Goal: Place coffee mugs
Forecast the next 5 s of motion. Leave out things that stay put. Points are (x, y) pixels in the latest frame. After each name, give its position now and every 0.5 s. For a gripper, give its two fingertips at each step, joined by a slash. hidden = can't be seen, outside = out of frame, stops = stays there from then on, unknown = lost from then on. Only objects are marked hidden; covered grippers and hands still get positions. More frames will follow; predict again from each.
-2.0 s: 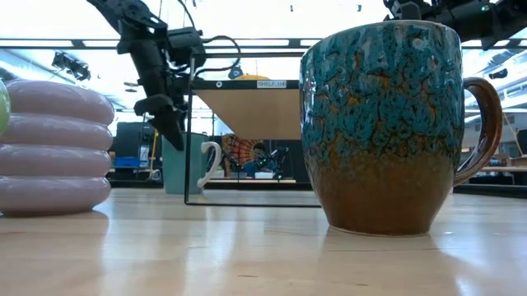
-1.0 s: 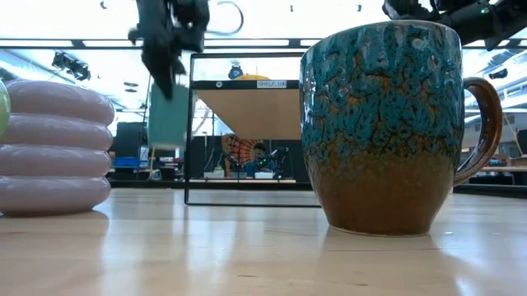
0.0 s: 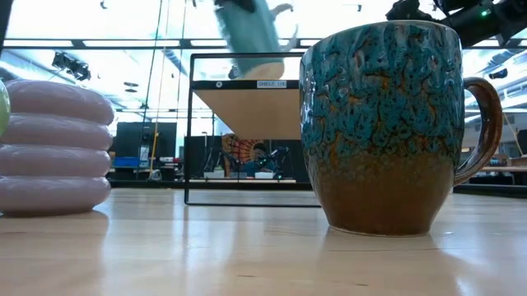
teal mug with white handle: (254, 37) (293, 51) (298, 71) (297, 74) (298, 73) (300, 72) (300, 73) (300, 75) (300, 81) (300, 85) (300, 88)
robot's left gripper: (256, 12)/(256, 10) (300, 35)/(300, 34) (307, 57)/(308, 57) (301, 63)/(301, 62) (302, 62)/(303, 61) (308, 58)/(308, 58) (308, 58)/(309, 58) (308, 56)/(309, 53) (305, 31)/(305, 28) (291, 7)/(291, 2) outside
robot's right gripper: (352, 80)/(358, 79) (361, 87)/(371, 84) (363, 83)/(372, 82) (354, 69)/(357, 72) (339, 38)/(341, 46) (327, 43)/(328, 48) (324, 52)/(325, 53) (324, 54)/(325, 56) (325, 58)/(326, 60) (322, 65)/(322, 66) (322, 70)/(324, 72)

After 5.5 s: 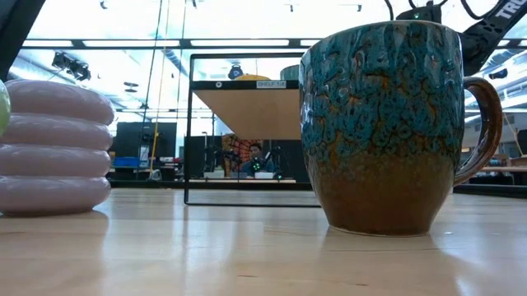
robot's left gripper: outside outside outside (282, 3)/outside (244, 29)/(243, 25) (190, 69)/(190, 66) (132, 74)/(131, 67) (43, 69)/(42, 61) outside outside outside
robot's right gripper: (322, 80)/(324, 82) (322, 84)/(324, 86) (322, 77)/(324, 80) (326, 64)/(330, 70) (341, 41)/(344, 49) (355, 34)/(354, 42) (359, 15)/(352, 24) (346, 20)/(341, 25) (339, 26)/(336, 28) (338, 25)/(334, 27) (340, 21)/(335, 25)

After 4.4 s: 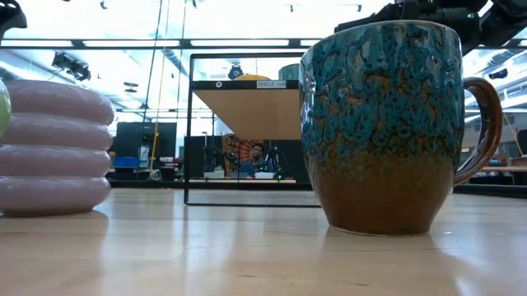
pink ribbed mug: (48, 148) (48, 148) (48, 148) (62, 150) (68, 150) (73, 151) (78, 151) (75, 151) (91, 129) (124, 104) (160, 87)
robot's left gripper: outside outside outside (23, 138)/(15, 130) (26, 138)/(17, 130) (24, 140)/(19, 137) (36, 143)/(32, 142) (40, 144)/(35, 143) (71, 116)/(67, 116) (102, 78)/(100, 77) (140, 53)/(138, 52)
robot's right gripper: (338, 27)/(334, 29) (339, 22)/(334, 26) (341, 17)/(335, 22) (342, 16)/(335, 21) (342, 16)/(335, 22) (343, 18)/(335, 26) (343, 25)/(335, 35) (342, 29)/(335, 40) (341, 31)/(335, 41) (339, 44)/(335, 53) (346, 52)/(343, 62)

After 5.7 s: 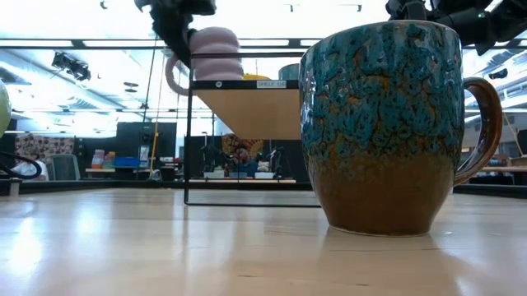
pink ribbed mug: (210, 64) (225, 70) (240, 76) (242, 76) (244, 77) (248, 77) stops
robot's left gripper: (191, 69)/(190, 68) (215, 73)/(214, 72) (222, 83)/(220, 82) (223, 86)/(219, 84) (222, 86)/(218, 85) (231, 72)/(229, 67) (230, 66)/(227, 60) (229, 60)/(226, 53) (241, 27)/(241, 20) (224, 53)/(224, 47) (210, 67)/(210, 62)
robot's right gripper: (346, 51)/(343, 59) (346, 52)/(343, 59) (346, 51)/(343, 59) (346, 51)/(343, 59) (347, 50)/(343, 58) (348, 46)/(343, 56) (349, 46)/(343, 56) (349, 47)/(343, 57) (349, 46)/(343, 56) (349, 43)/(343, 54) (350, 26)/(345, 42)

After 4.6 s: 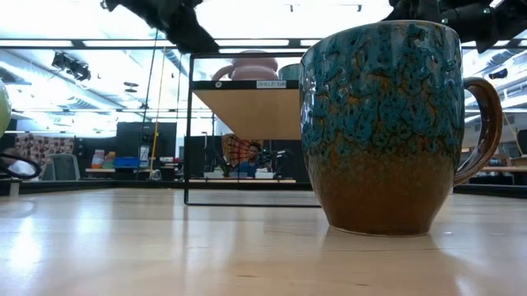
blue and brown glazed mug: (390, 127) (390, 127) (390, 127) (390, 127) (390, 127) (390, 127) (389, 126) (384, 126) (380, 125) (371, 123) (357, 118)
robot's left gripper: (219, 55)/(219, 49) (209, 70)/(209, 66) (201, 84)/(201, 78) (203, 78)/(200, 68) (201, 86)/(200, 77) (202, 85)/(201, 78) (202, 85)/(202, 78) (201, 89)/(201, 82) (200, 88)/(197, 80) (199, 92)/(196, 84) (199, 94)/(195, 86)
robot's right gripper: (350, 38)/(343, 50) (351, 28)/(346, 43) (353, 25)/(346, 45) outside/(341, 19) (384, 11)/(372, 39) outside/(405, 25) (476, 69)/(439, 95) (472, 131)/(442, 140) (459, 133)/(448, 136) (441, 134)/(432, 137) (422, 119)/(414, 122)

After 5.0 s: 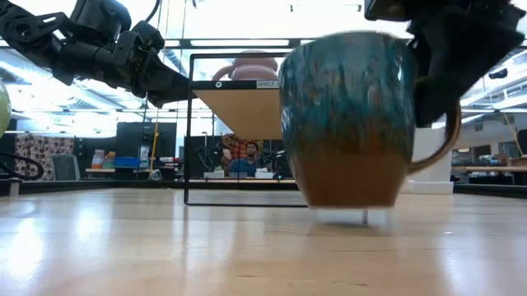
blue and brown glazed mug: (357, 118) (329, 43) (321, 2) (315, 1) (315, 0) (321, 5) (319, 29) (317, 54) (313, 71) (309, 74) (309, 74)
robot's right gripper: (422, 119)/(414, 122) (391, 46)/(385, 53) (380, 3)/(374, 11) outside outside (364, 8)/(362, 11) (356, 36)/(355, 38) (348, 57)/(347, 59) (344, 77)/(343, 79) (341, 77)/(339, 80) (336, 75)/(335, 78)

